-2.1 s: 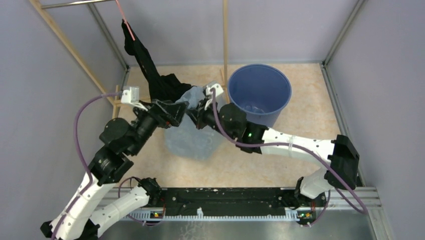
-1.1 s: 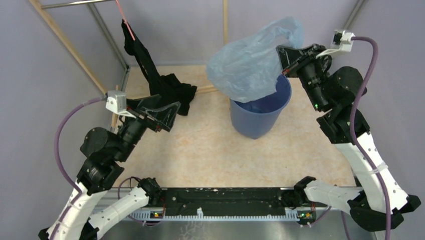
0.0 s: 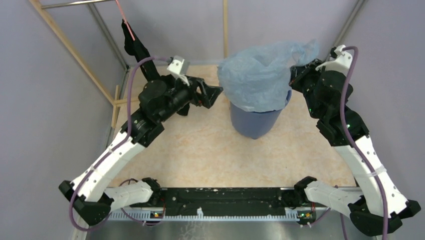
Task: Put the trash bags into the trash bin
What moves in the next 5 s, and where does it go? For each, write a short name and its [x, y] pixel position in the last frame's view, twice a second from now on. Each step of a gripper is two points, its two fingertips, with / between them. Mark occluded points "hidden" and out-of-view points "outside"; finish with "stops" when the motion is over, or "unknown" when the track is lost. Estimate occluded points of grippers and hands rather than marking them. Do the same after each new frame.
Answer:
light blue plastic trash bag: [260, 75] [268, 78] [272, 80] [266, 80] [256, 84] [246, 104] [249, 103] [255, 95] [257, 92] [249, 104] [239, 115]
blue trash bin: [259, 100] [259, 100] [259, 100] [257, 100] [255, 100] [246, 105] [248, 104] [254, 101] [256, 100] [249, 107] [240, 114]
robot's left gripper: [205, 79]/[223, 87] [237, 70]/[250, 76] [253, 94]/[265, 103] [248, 93]/[262, 103] [224, 81]/[242, 93] [196, 93]/[216, 102] [194, 93]/[214, 102] [211, 101]/[229, 108] [220, 86]/[236, 90] [228, 93]/[230, 93] [213, 98]/[214, 98]
robot's right gripper: [293, 66]/[293, 66] [289, 69]/[289, 69] [284, 69]/[284, 69] [268, 82]/[268, 82] [247, 94]/[247, 94] [226, 113]/[226, 113] [220, 110]/[220, 110] [245, 101]/[245, 101] [252, 98]/[252, 98] [256, 94]/[256, 94] [233, 111]/[233, 111]

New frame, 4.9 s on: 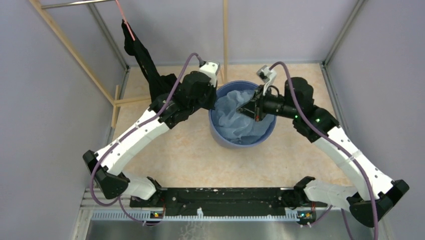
light blue plastic trash bag: [242, 117] [234, 107] [232, 102] [231, 102] [230, 102] [232, 103] [232, 104] [234, 102] stops
blue trash bin: [242, 114] [234, 112] stops
robot's left gripper: [215, 96]/[217, 97] [201, 98]/[216, 102] [204, 88]/[221, 97] [225, 96]/[228, 96] [218, 96]/[218, 96] [214, 97]/[227, 101] [216, 99]/[218, 99] [192, 96]/[196, 96] [195, 90]/[215, 92] [209, 84]/[227, 89] [200, 99]/[200, 99]
robot's right gripper: [237, 109]/[237, 109] [232, 109]/[232, 109] [229, 102]/[229, 102] [225, 104]/[225, 104] [227, 106]/[229, 103] [228, 105]/[228, 105] [236, 103]/[236, 103] [260, 95]/[260, 95] [262, 92]/[262, 92] [261, 93]/[261, 93] [274, 100]/[274, 100]

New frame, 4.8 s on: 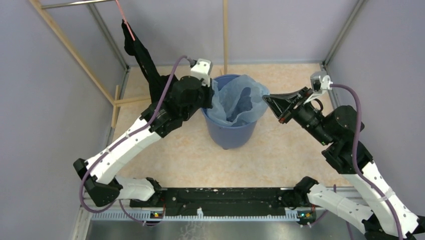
light blue plastic trash bag: [236, 101] [236, 104] [235, 110] [235, 108] [235, 109] [236, 110] [235, 110] [235, 109] [236, 107] stops
robot's left gripper: [211, 90]/[213, 91] [188, 112]/[188, 112] [188, 124]/[188, 124] [194, 127]/[194, 127] [190, 127]/[200, 128] [188, 105]/[207, 113] [180, 97]/[198, 101] [187, 103]/[199, 106] [191, 108]/[198, 112] [194, 114]/[199, 117] [185, 105]/[185, 105]
robot's right gripper: [264, 95]/[264, 95] [283, 115]/[283, 115] [281, 131]/[282, 131] [269, 127]/[272, 127] [265, 124]/[282, 121] [261, 115]/[271, 110] [264, 110]/[268, 108] [266, 94]/[266, 94] [268, 87]/[268, 87] [268, 86]/[268, 86] [269, 72]/[269, 72]

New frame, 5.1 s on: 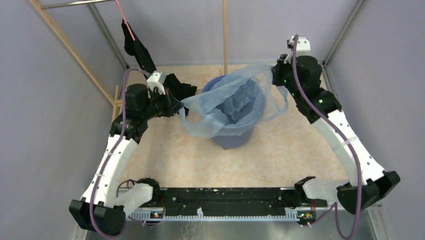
robot's left gripper: [183, 103]/[183, 103] [186, 112]/[186, 112] [184, 104]/[184, 104] [187, 113]/[187, 113] [186, 105]/[186, 105] [187, 111]/[187, 111] [188, 113]/[188, 113] [191, 119]/[191, 119] [191, 125]/[193, 125] [192, 125]/[201, 125] [204, 140]/[205, 140]
robot's right gripper: [272, 68]/[272, 68] [253, 59]/[253, 59] [255, 75]/[255, 75] [250, 62]/[250, 62] [251, 81]/[251, 81] [250, 75]/[250, 75] [252, 94]/[252, 94] [255, 101]/[255, 101] [271, 92]/[285, 94] [270, 100]/[285, 104] [260, 110]/[268, 113]

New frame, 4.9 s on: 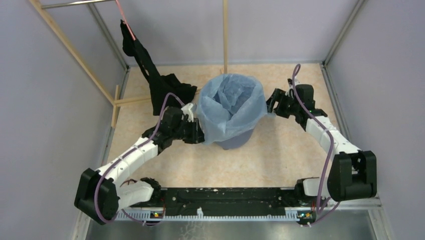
robot's left gripper: [204, 138]/[207, 138] [203, 150]/[203, 150] [204, 149]/[204, 149] [205, 149]/[205, 149] [196, 143]/[205, 143] [183, 132]/[195, 134] [195, 139]/[203, 140] [199, 147]/[205, 147] [200, 146]/[207, 146] [199, 145]/[207, 145] [193, 145]/[205, 145]
robot's right gripper: [261, 107]/[271, 110] [261, 111]/[264, 113] [260, 123]/[261, 124] [258, 122]/[261, 123] [270, 100]/[285, 104] [238, 80]/[256, 75] [227, 108]/[227, 108] [227, 119]/[229, 119] [223, 109]/[232, 105] [218, 130]/[229, 125] [222, 129]/[234, 123]

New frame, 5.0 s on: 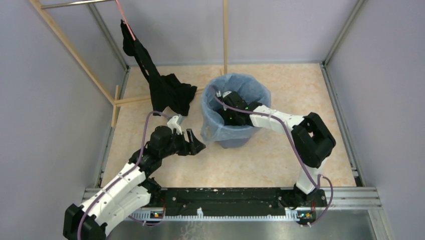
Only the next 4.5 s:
light blue plastic trash bag: [234, 107] [255, 98] [256, 97] [256, 94] [257, 97] [257, 98] [257, 98] [257, 98] [258, 99] [272, 101]
blue trash bin: [235, 110] [254, 103] [256, 103] [258, 103] [257, 103] [257, 103] [256, 103] [256, 103] [257, 103] [270, 105]
robot's left gripper: [193, 145]/[205, 145] [190, 142]/[202, 143] [190, 142]/[203, 144] [191, 140]/[204, 142] [198, 134]/[209, 137] [210, 123]/[220, 126] [205, 122]/[216, 126] [204, 122]/[213, 124] [212, 112]/[222, 112] [229, 115]/[238, 114]
robot's right gripper: [222, 129]/[235, 123] [246, 121]/[261, 118] [237, 106]/[254, 102] [248, 101]/[268, 95] [240, 113]/[255, 108] [246, 105]/[259, 103] [247, 95]/[264, 91] [258, 96]/[275, 87] [269, 105]/[285, 93] [278, 111]/[296, 97]

